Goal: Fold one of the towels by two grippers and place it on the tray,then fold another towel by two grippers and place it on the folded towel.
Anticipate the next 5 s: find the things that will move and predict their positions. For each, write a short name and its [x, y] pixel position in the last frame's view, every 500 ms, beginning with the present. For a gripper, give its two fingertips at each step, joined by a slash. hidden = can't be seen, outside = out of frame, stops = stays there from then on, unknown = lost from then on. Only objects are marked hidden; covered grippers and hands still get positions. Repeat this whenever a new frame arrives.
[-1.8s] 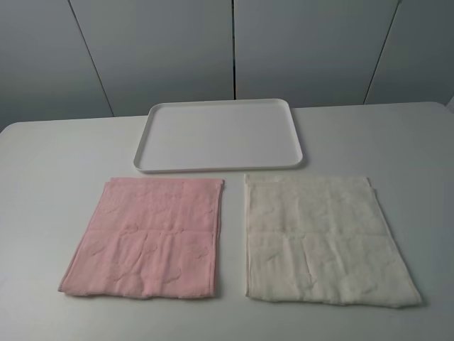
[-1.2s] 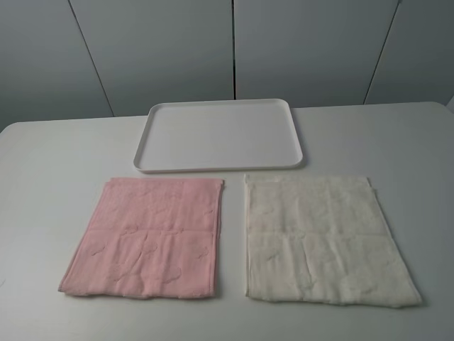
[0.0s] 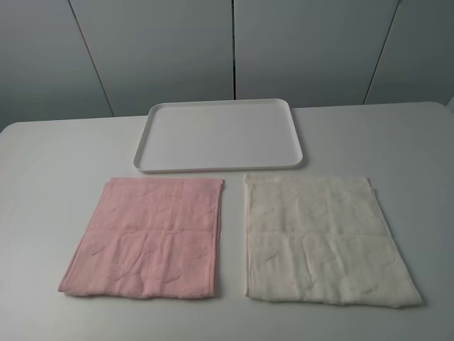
left gripper: outside outside [37, 108]/[35, 124] [111, 127]/[115, 131] [211, 206]/[229, 202] [242, 305]/[260, 298] [245, 324]/[261, 312] [246, 328]/[262, 316] [247, 333]/[262, 320] stops
right gripper: outside outside [430, 134]/[433, 148] [422, 147]/[427, 160] [415, 165]/[424, 176] [416, 170]/[426, 181] [388, 203]/[398, 212] [393, 242]/[404, 251] [402, 281]/[413, 290] [412, 322]/[424, 330] [414, 332]/[426, 337]

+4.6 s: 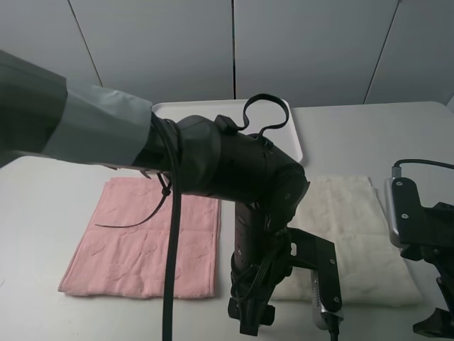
cream towel: [323, 242] [323, 242] [323, 242] [325, 243] [328, 245] [330, 246] [331, 247] [331, 247] [327, 241] [322, 231] [311, 212]
left gripper: [249, 332]/[263, 320] [249, 332]/[264, 320] [249, 332]/[264, 320] [249, 332]/[264, 320] [250, 331]/[264, 320] [250, 329]/[263, 319] [252, 324]/[260, 316] [254, 320]/[259, 314] [258, 320]/[262, 315] [264, 289]/[268, 285] [269, 245]/[273, 242]
right gripper: [414, 327]/[426, 335] [414, 332]/[426, 338] [415, 337]/[427, 340] [411, 327]/[429, 337] [405, 312]/[431, 333] [401, 303]/[433, 330] [401, 303]/[433, 330] [400, 301]/[433, 331] [390, 289]/[432, 337] [382, 260]/[417, 312] [375, 221]/[383, 253]

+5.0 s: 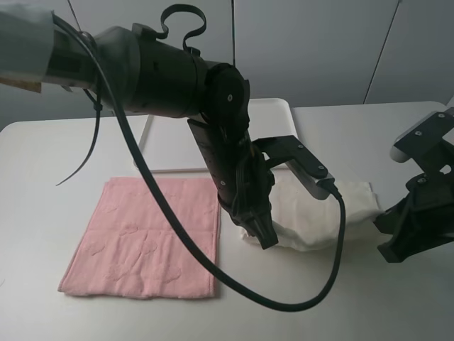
cream towel: [311, 212] [310, 206] [311, 199] [316, 191] [316, 196] [316, 199] stops
left gripper: [268, 247]/[272, 243] [274, 230]/[278, 226] [277, 212]/[282, 208] [271, 195]/[276, 190] [262, 188]/[273, 181] [246, 183]/[266, 178] [220, 178]/[254, 184] [210, 182]/[249, 192] [214, 184]/[250, 194] [218, 182]/[253, 193] [219, 185]/[255, 198]
right gripper: [375, 222]/[384, 255] [370, 207]/[370, 233] [365, 190]/[357, 212] [358, 171]/[351, 192] [348, 159]/[354, 173] [346, 158]/[370, 166] [355, 172]/[403, 175] [354, 190]/[408, 185] [353, 197]/[406, 189] [353, 197]/[406, 189] [354, 201]/[406, 192]

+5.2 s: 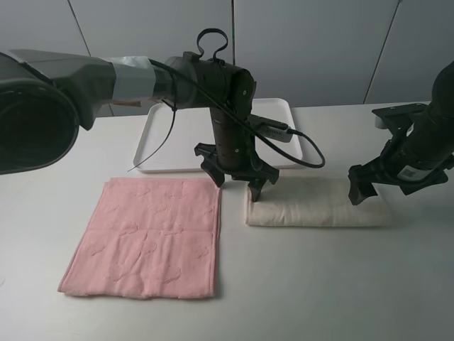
cream towel: [316, 201] [316, 201] [316, 202] [316, 203] [316, 203] [316, 204] [318, 206] [312, 205] [305, 203] [297, 201] [290, 198]
right gripper: [354, 204]/[406, 194] [352, 203]/[404, 195] [349, 207]/[396, 201] [346, 210]/[388, 205] [347, 209]/[380, 204] [350, 209]/[366, 201] [354, 213]/[370, 203] [345, 204]/[360, 196] [333, 193]/[349, 186] [318, 186]/[333, 181] [301, 180]/[315, 179]

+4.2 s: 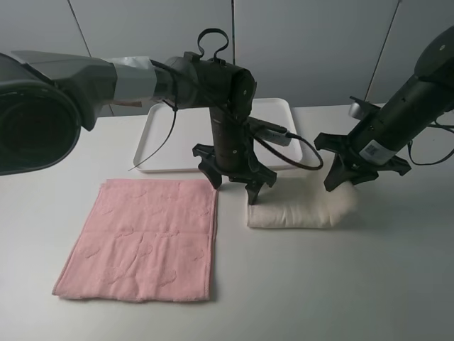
cream towel: [302, 202] [294, 200] [287, 197] [280, 194] [274, 191] stops
left gripper: [216, 189]/[251, 205] [216, 189]/[251, 205] [215, 189]/[250, 205] [215, 189]/[250, 205] [218, 183]/[254, 195] [233, 146]/[271, 151] [240, 127]/[279, 128] [240, 123]/[279, 121] [240, 118]/[279, 114] stops
right gripper: [328, 189]/[344, 183] [311, 183]/[326, 180] [295, 178]/[308, 178] [278, 172]/[290, 176] [275, 166]/[287, 171] [275, 166]/[287, 171] [275, 166]/[290, 173] [275, 166]/[294, 177] [275, 166]/[298, 181] [279, 174]/[303, 189] [278, 179]/[301, 193]

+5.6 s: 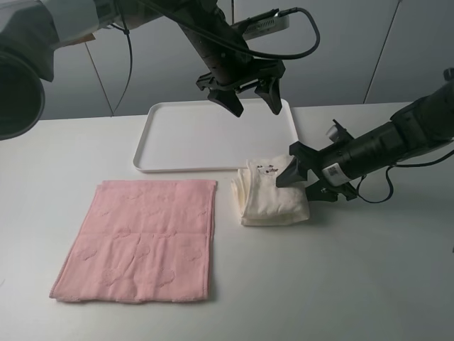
cream towel: [271, 192] [257, 170] [242, 149] [228, 127] [221, 116] [218, 113] [220, 121] [220, 126] stops
left gripper: [238, 117]/[277, 114] [229, 103]/[265, 95] [220, 89]/[254, 76] [211, 76]/[243, 58] [197, 74]/[227, 55] [186, 73]/[215, 54] [184, 72]/[213, 54] [184, 72]/[214, 54] [182, 65]/[211, 46] [168, 66]/[197, 51] [146, 77]/[175, 69]
right gripper: [277, 184]/[301, 195] [264, 161]/[284, 170] [252, 137]/[266, 145] [240, 114]/[249, 120] [231, 104]/[239, 110] [226, 103]/[234, 108] [227, 113]/[235, 119] [219, 114]/[239, 128] [215, 104]/[242, 121] [234, 101]/[256, 114] [265, 105]/[279, 116]

